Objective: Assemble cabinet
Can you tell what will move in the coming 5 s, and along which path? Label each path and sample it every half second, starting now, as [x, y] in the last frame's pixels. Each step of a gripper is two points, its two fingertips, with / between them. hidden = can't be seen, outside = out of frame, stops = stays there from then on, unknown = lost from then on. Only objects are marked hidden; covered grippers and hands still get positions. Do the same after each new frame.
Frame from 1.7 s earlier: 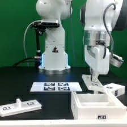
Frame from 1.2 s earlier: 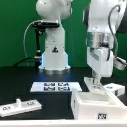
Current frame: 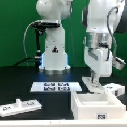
white cabinet door with handle: [94, 85] [95, 85] [97, 90] [100, 94] [103, 95] [105, 98] [106, 98] [104, 99] stops
gripper: [95, 82]/[95, 83] [95, 82]/[96, 83] [97, 86]/[98, 87] [101, 90]/[102, 91] [102, 91]/[103, 91] [107, 95]/[108, 96] [107, 95]/[108, 96] [101, 91]/[108, 95] [91, 82]/[99, 88] [75, 79]/[90, 83] [64, 80]/[78, 84]

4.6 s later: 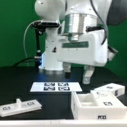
gripper: [69, 79]/[85, 83] [62, 80]/[75, 85] [50, 87]/[47, 90] [40, 92]/[19, 90] [21, 95]/outside [38, 91]/[15, 74] [40, 94]/[20, 85] [26, 98]/[8, 98] [23, 99]/[3, 99] [22, 99]/outside [21, 99]/outside

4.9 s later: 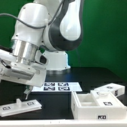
gripper: [21, 99]/outside [22, 97]/outside [29, 96]/[4, 92] [32, 97]/[8, 95] [32, 95]/[6, 91] [34, 95]/[7, 92] [30, 91]/[2, 85] [30, 93]/[2, 87] [30, 94]/[3, 90] [37, 97]/[12, 98] [40, 97]/[16, 101]

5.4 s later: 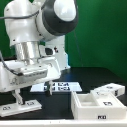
white cabinet door with handle: [20, 108] [20, 108] [20, 108] [20, 108] [22, 106] [30, 94] [31, 94] [30, 92] [36, 87] [49, 78] [62, 71]
gripper: [46, 97]/[24, 104] [32, 98]/[7, 105] [31, 101]/[6, 107] [27, 103]/[11, 107] [22, 103]/[20, 103] [31, 91]/[29, 91] [32, 91]/[30, 92] [33, 88]/[31, 88] [37, 83]/[37, 83] [44, 79]/[45, 79] [62, 68]/[63, 67]

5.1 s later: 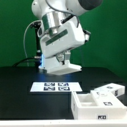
white cabinet door with handle: [64, 69] [70, 69] [77, 70] [91, 74] [89, 77] [89, 79] [91, 81] [89, 81] [88, 82] [87, 83] [85, 84]
gripper: [64, 67]/[65, 66] [69, 67]/[71, 67] [72, 66]/[74, 66] [90, 72]/[92, 72] [85, 74]/[85, 74] [85, 76]/[84, 76] [88, 77]/[88, 77] [87, 78]/[87, 78] [86, 78]/[86, 78] [86, 78]/[85, 78] [86, 79]/[85, 79]

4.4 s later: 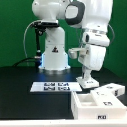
white cabinet door with handle: [88, 82] [86, 84] [84, 85] [82, 87] [81, 86] [79, 86] [79, 86] [81, 86] [80, 87] [79, 87] [78, 87]
gripper: [86, 79]/[85, 78] [86, 79]/[86, 79] [82, 82]/[82, 81] [80, 84]/[80, 83] [79, 82]/[79, 81] [76, 83]/[76, 83] [76, 83]/[75, 82] [80, 83]/[79, 82] [78, 83]/[77, 83] [77, 83]/[77, 83] [76, 83]/[76, 83]

